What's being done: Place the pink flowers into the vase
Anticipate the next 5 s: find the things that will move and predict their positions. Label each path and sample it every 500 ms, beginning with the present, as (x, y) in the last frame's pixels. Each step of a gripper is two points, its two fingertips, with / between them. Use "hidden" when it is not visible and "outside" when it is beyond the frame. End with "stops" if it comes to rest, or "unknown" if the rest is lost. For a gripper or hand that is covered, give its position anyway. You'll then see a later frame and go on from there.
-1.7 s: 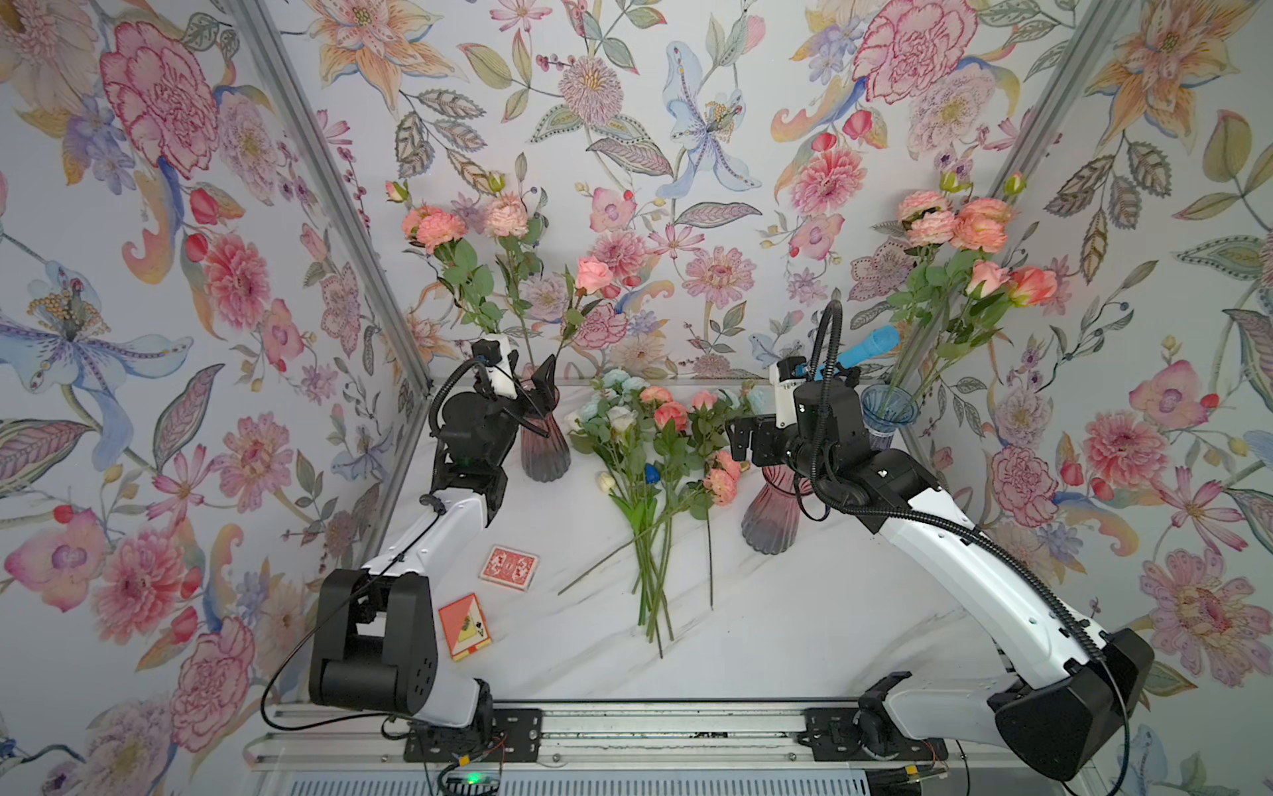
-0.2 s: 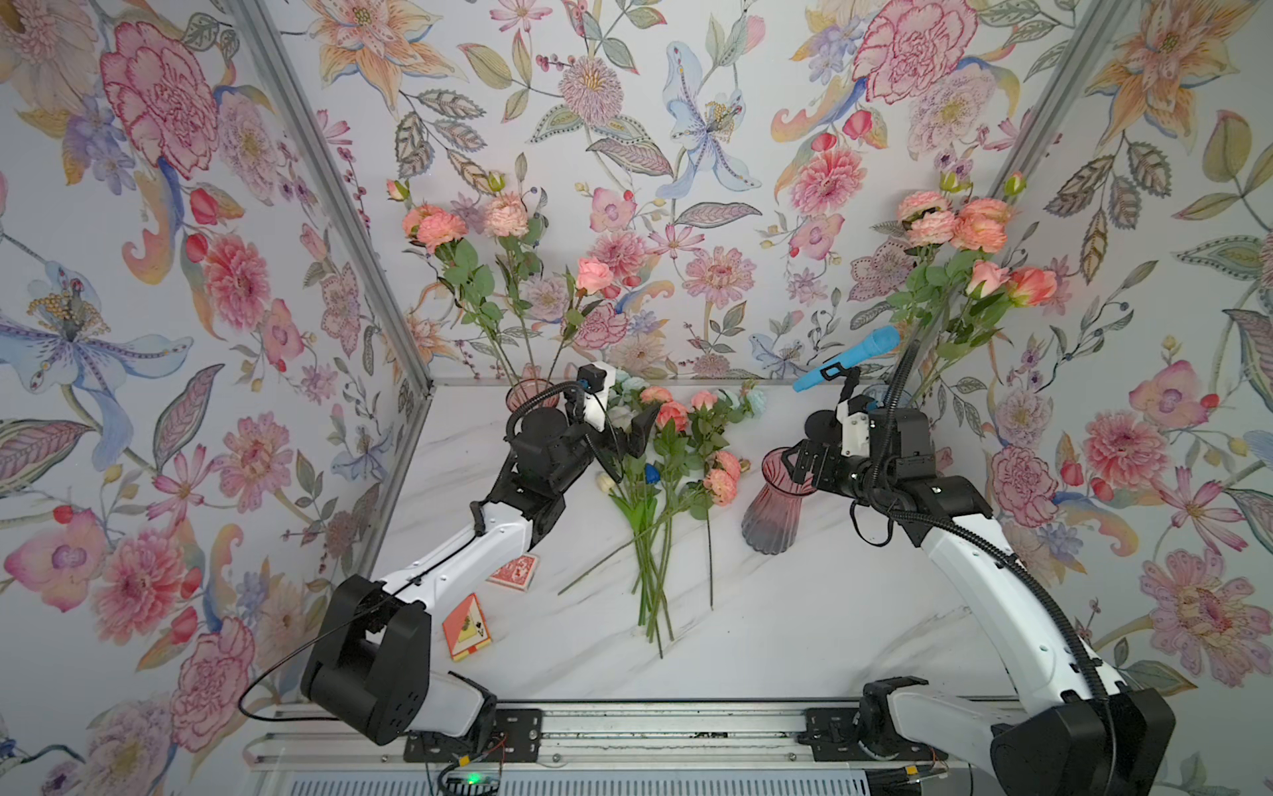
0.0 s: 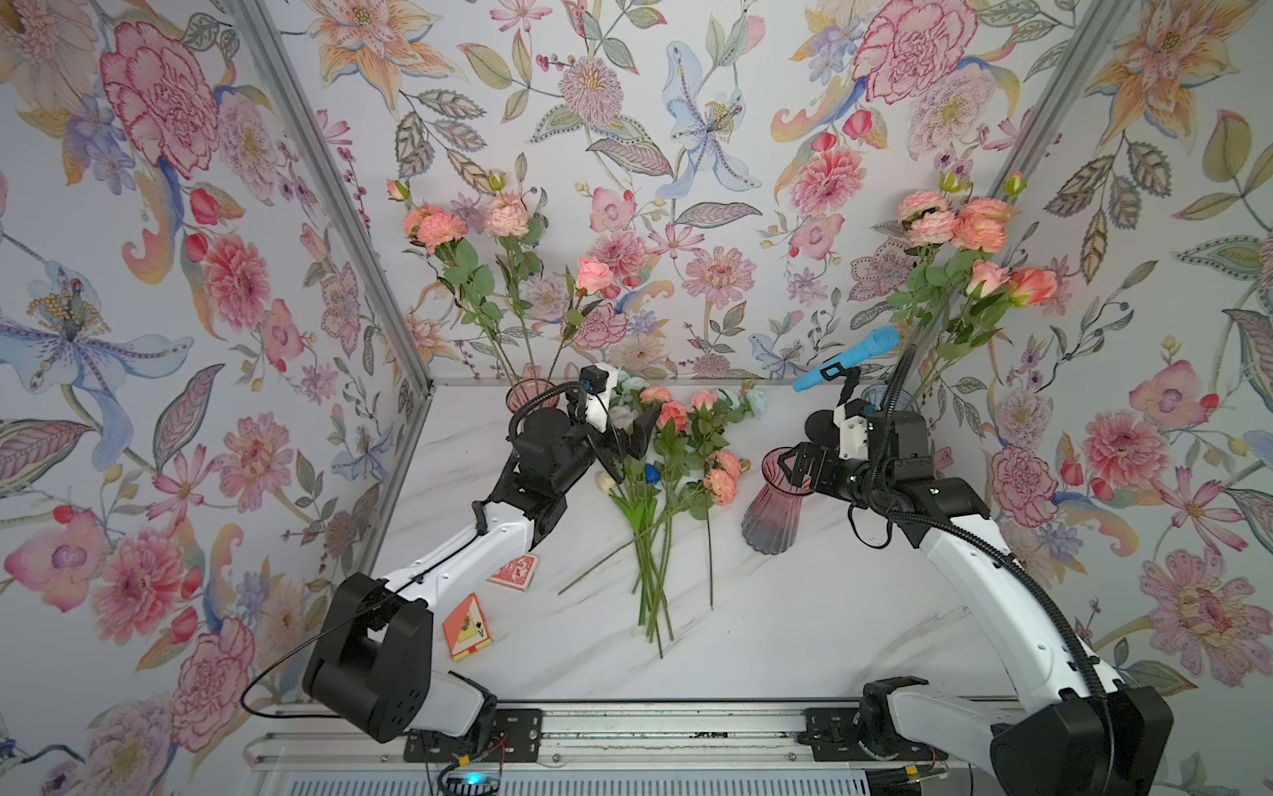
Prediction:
robot's left gripper: (614, 384)/(661, 408) (617, 386)/(663, 411) (618, 387)/(664, 412) (618, 387)/(664, 412) (618, 387)/(664, 412) (618, 389)/(664, 414) (616, 390)/(662, 414) (618, 395)/(663, 418) (634, 399)/(677, 420) (671, 461)/(709, 471) (685, 520)/(714, 514)
robot's right gripper: (780, 460)/(825, 473) (793, 469)/(829, 482) (792, 472)/(817, 481) (793, 471)/(810, 477) (786, 471)/(793, 473) (770, 467)/(776, 470) (765, 464)/(777, 468) (759, 458)/(785, 466) (760, 444)/(804, 456) (787, 432)/(833, 447) (792, 430)/(840, 442)

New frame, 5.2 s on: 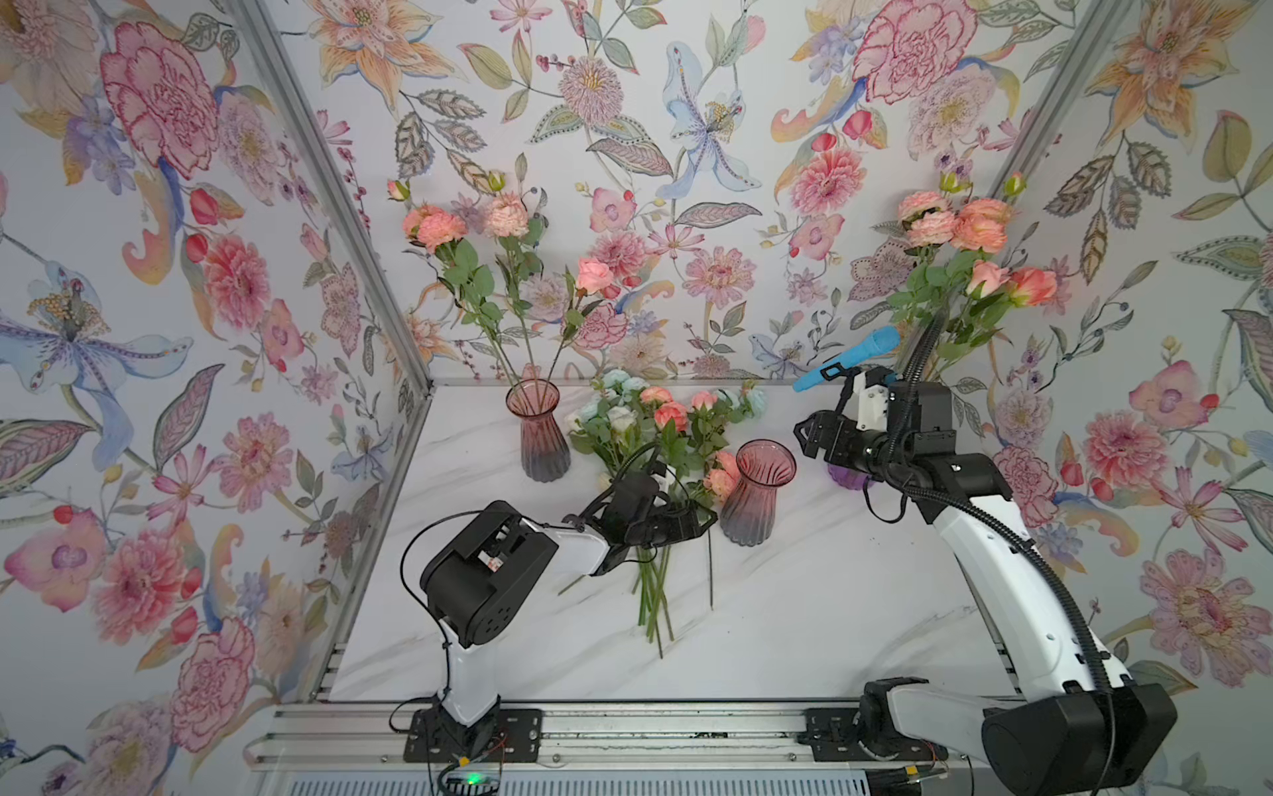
single pink rose: (708, 478) (708, 478) (708, 478) (708, 477) (712, 472) (710, 448) (707, 397) (703, 353) (701, 337) stops
robot's left gripper: (690, 525)/(717, 518) (700, 532)/(721, 525) (707, 532)/(718, 527) (714, 529)/(719, 526) (718, 527)/(719, 526) (706, 504)/(708, 504) (691, 472)/(693, 472) (683, 436)/(685, 437) (679, 444)/(680, 445) stops
robot's right gripper: (796, 429)/(844, 442) (800, 430)/(848, 443) (802, 434)/(850, 447) (799, 436)/(846, 449) (799, 436)/(846, 449) (796, 436)/(842, 449) (767, 413)/(813, 421) (726, 385)/(771, 388) (690, 351)/(725, 354) (680, 346)/(698, 348) (684, 343)/(686, 343)

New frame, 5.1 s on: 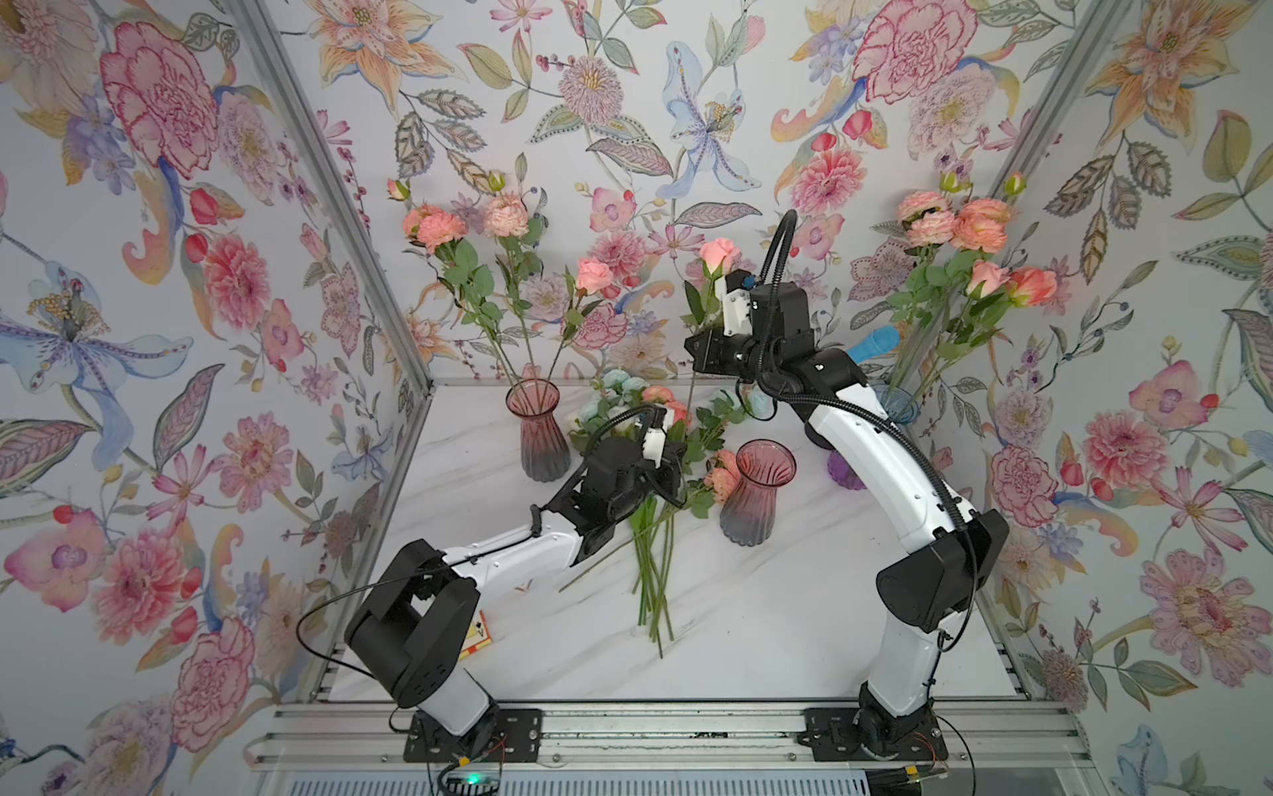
single pink rose: (698, 336) (699, 331) (705, 324) (763, 263) (795, 288) (818, 336) (809, 362) (801, 387) (796, 394) (790, 392) (780, 388)
robot's left gripper: (684, 446)/(687, 447) (677, 442)/(693, 449) (662, 434)/(704, 456) (647, 421)/(695, 445) (628, 398)/(680, 421) (631, 401)/(683, 428) (635, 410)/(684, 440) (637, 411)/(686, 443) stops
robot's right gripper: (685, 343)/(687, 343) (682, 336)/(684, 336) (691, 329)/(693, 329) (736, 280)/(738, 280) (825, 254)/(827, 254) (799, 340)/(801, 340) (793, 380)/(796, 380) (786, 391)/(790, 391) (778, 392)/(792, 393) (767, 392)/(804, 396) (769, 398)/(818, 402)

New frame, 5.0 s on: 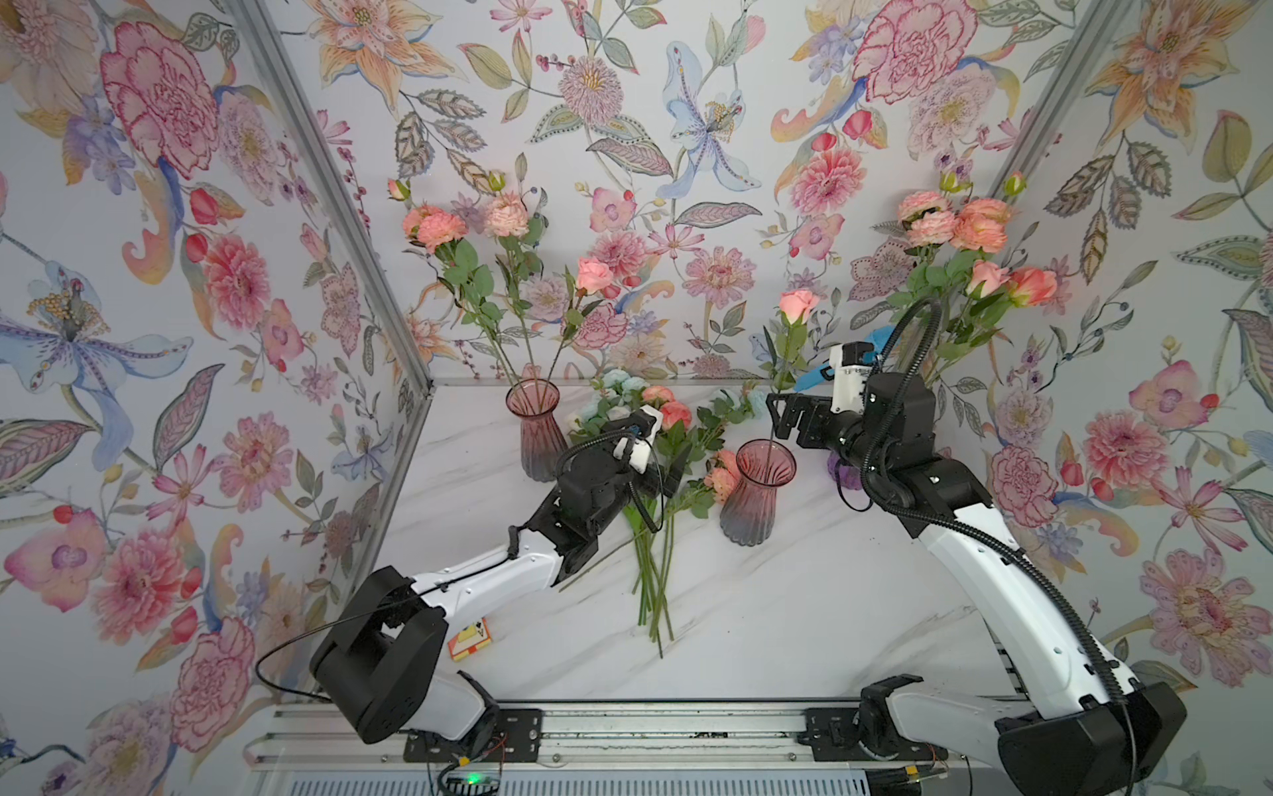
pink peony stem with two blooms: (674, 507) (674, 507) (674, 507) (674, 507) (674, 507) (675, 507) (677, 507) (676, 500) (670, 481) (665, 461) (660, 429)
robot's left gripper: (643, 418)/(691, 447) (638, 434)/(685, 456) (639, 487)/(679, 511) (638, 496)/(666, 519) (644, 507)/(666, 525) (649, 514)/(666, 529) (653, 516)/(667, 528) (661, 521)/(670, 528) (666, 522)/(669, 525) (659, 506)/(662, 508) (638, 441)/(641, 442)
robot's right gripper: (769, 398)/(818, 402) (772, 415)/(823, 416) (777, 429)/(828, 426) (789, 430)/(840, 429) (784, 433)/(833, 432) (774, 439)/(820, 437) (773, 441)/(819, 440) (773, 441)/(819, 440) (773, 442)/(819, 442) (762, 442)/(807, 441) (716, 432)/(760, 426)

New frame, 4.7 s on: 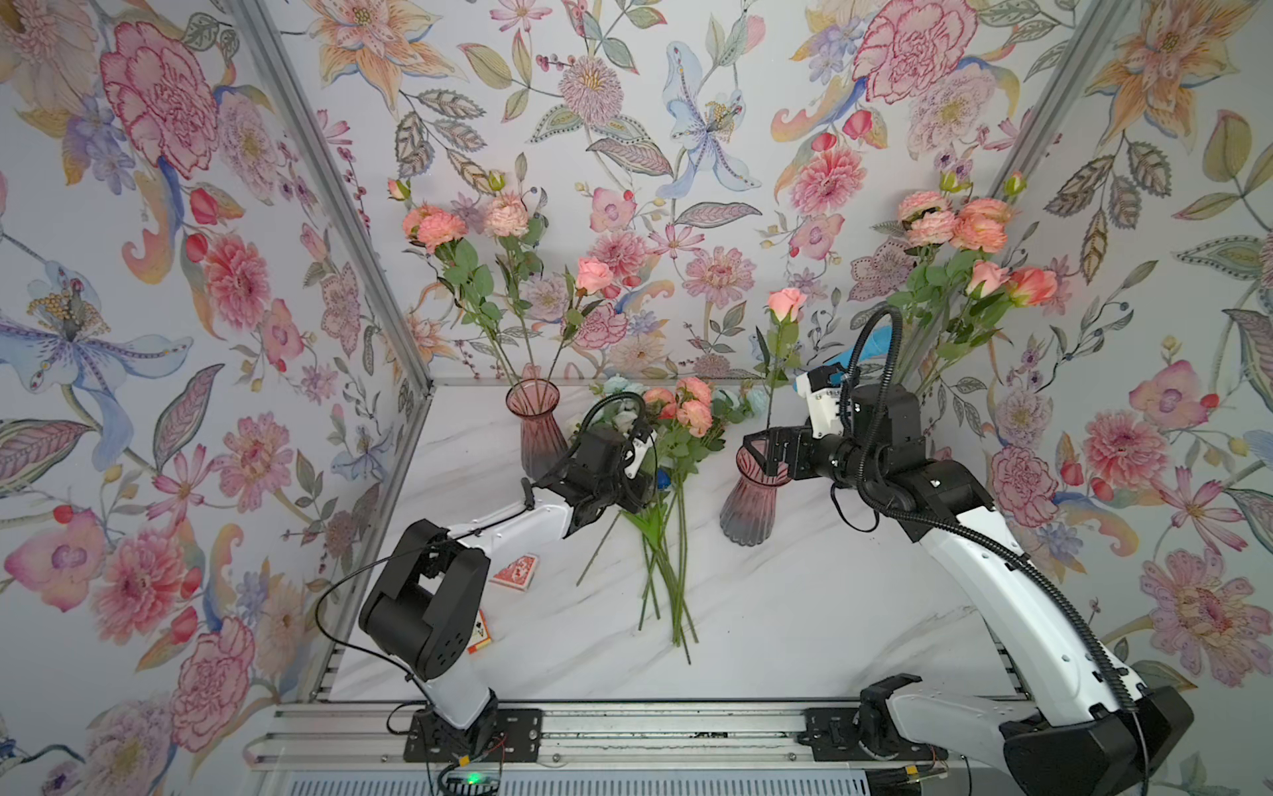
pink peony stem with two blooms: (662, 454) (658, 412) (657, 377) (667, 374) (666, 373) (666, 371) (704, 342) (796, 289) (846, 294) (807, 357) (792, 385)
robot's left gripper: (647, 477)/(650, 479) (636, 423)/(640, 425) (648, 425)/(651, 426) (661, 429)/(664, 431) (662, 429)/(665, 431) (661, 429)/(667, 433) (653, 426)/(689, 452) (657, 429)/(695, 459) stops
robot's right gripper: (745, 441)/(790, 437) (697, 426)/(740, 421) (641, 432)/(680, 421) (642, 415)/(666, 408) (647, 407)/(658, 404) (651, 405)/(654, 404) (679, 377)/(681, 377) (748, 311)/(751, 310) (812, 317)/(815, 316) (786, 390)/(788, 389) (771, 428)/(776, 428)

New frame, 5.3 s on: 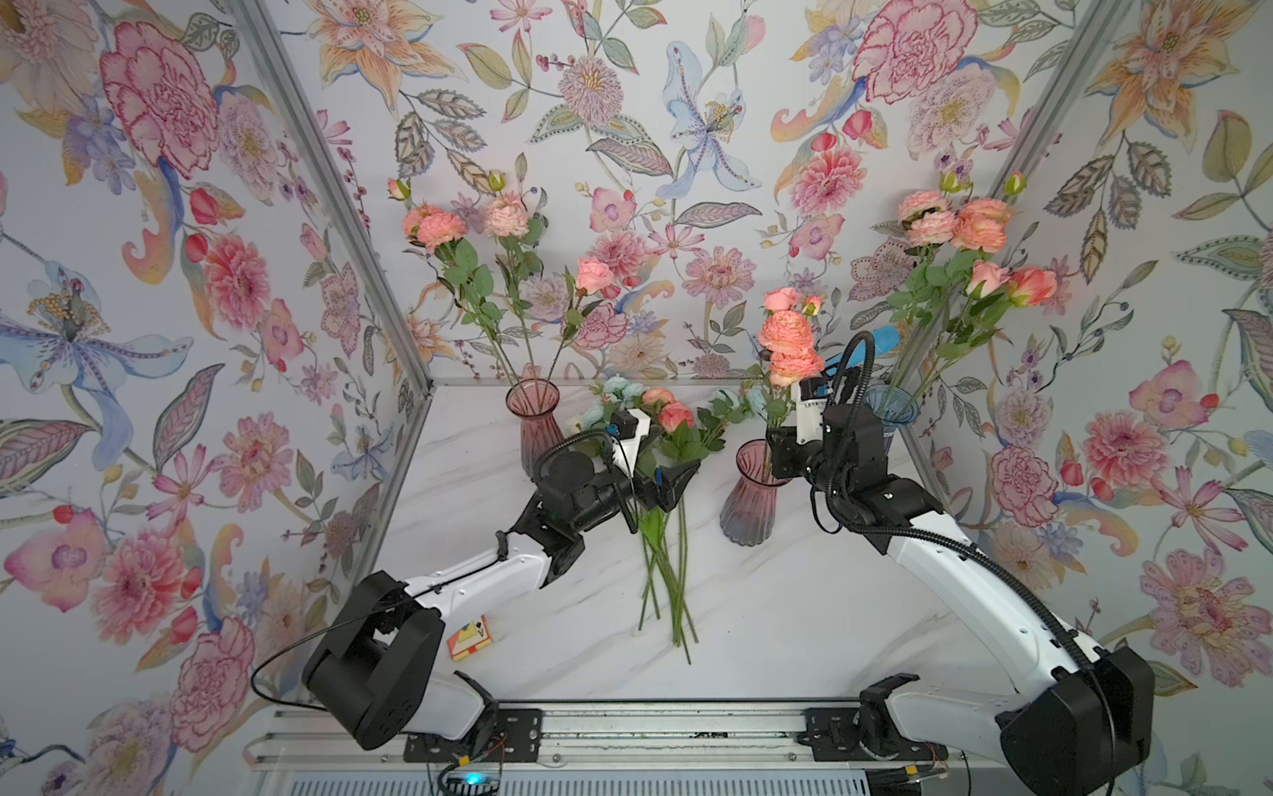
robot's left gripper: (661, 432)/(700, 463) (661, 432)/(700, 463) (662, 433)/(700, 464) (659, 433)/(699, 459) (667, 467)/(703, 476) (678, 497)/(704, 496) (680, 507)/(699, 505) (676, 508)/(692, 505) (673, 506)/(687, 504) (674, 500)/(686, 498) (680, 496)/(686, 495)
robot's right gripper: (766, 432)/(778, 431) (762, 432)/(789, 430) (755, 433)/(806, 429) (748, 445)/(799, 437) (721, 451)/(768, 432) (716, 460)/(763, 441) (720, 459)/(768, 439) stops

